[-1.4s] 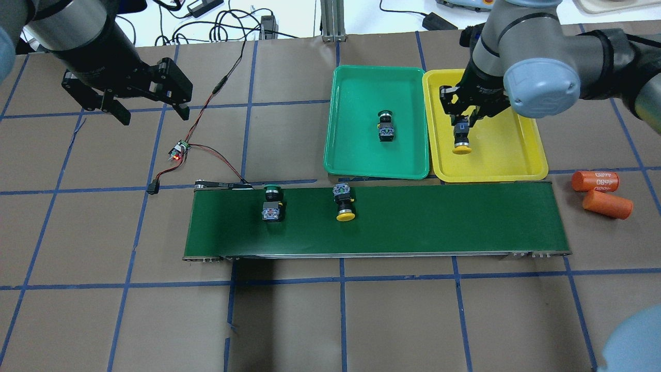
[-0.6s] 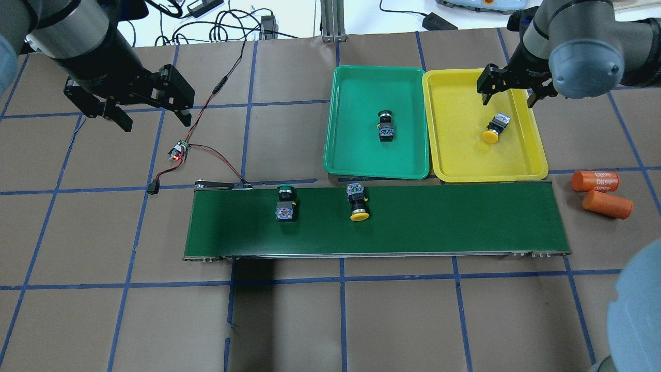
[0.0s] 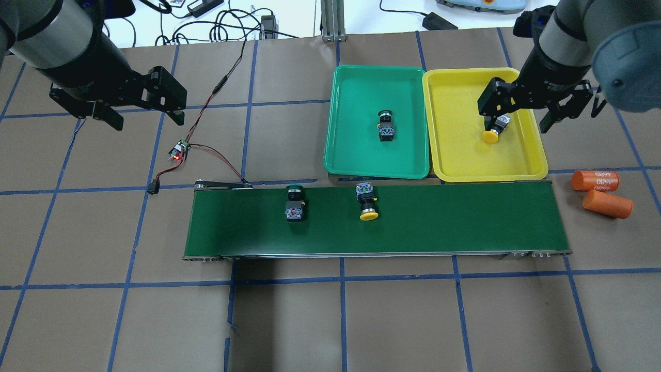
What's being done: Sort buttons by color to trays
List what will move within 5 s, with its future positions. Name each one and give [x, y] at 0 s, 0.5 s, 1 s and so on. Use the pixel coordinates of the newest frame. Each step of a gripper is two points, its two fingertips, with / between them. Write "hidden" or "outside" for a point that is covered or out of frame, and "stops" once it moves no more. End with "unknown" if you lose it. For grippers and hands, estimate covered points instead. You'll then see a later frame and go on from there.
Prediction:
yellow push button: [367, 202] [374, 202] [382, 202] [389, 202] [401, 202] [414, 200] [441, 149] [469, 122] [467, 125] stops
green push button: [295, 204] [303, 203] [310, 203] [318, 203] [325, 203] [333, 202] [341, 202] [349, 202] [357, 202] [366, 202] [374, 202]
robot's left gripper: [125, 125]/[181, 121] [138, 110]/[189, 105] [144, 117]/[194, 112] [140, 110]/[190, 104] [135, 104]/[186, 99] [133, 100]/[185, 95] [126, 85]/[180, 80] [133, 100]/[184, 94] [129, 113]/[182, 108] [125, 110]/[179, 107] [127, 106]/[182, 102]
robot's right gripper: [492, 121]/[543, 124] [449, 167]/[497, 171] [412, 180]/[456, 185] [383, 185]/[425, 189] [390, 196]/[429, 199] [406, 197]/[425, 198] [420, 151]/[440, 153] [469, 111]/[488, 111] [467, 107]/[511, 106] [440, 132]/[489, 130] [385, 161]/[430, 162]

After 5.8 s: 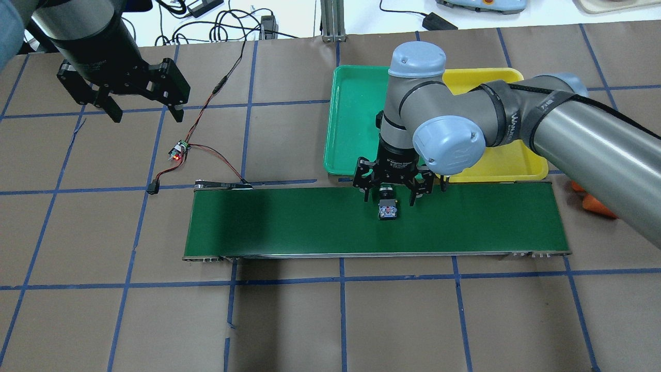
green push button: [387, 202] [394, 200] [400, 191] [384, 176] [368, 161] [353, 147] stops
robot's left gripper: [123, 119]/[179, 118] [140, 127]/[196, 130] [142, 116]/[199, 118] [125, 116]/[184, 119] [129, 115]/[186, 114] [122, 114]/[179, 110] stops
robot's right gripper: [370, 198]/[411, 201] [380, 209]/[413, 212] [393, 202]/[411, 203] [381, 145]/[399, 147] [370, 117]/[398, 120] [372, 127]/[413, 132] [402, 146]/[447, 153] [447, 149]/[501, 160] [459, 153]/[516, 159] [462, 150]/[520, 157] [466, 153]/[525, 160]

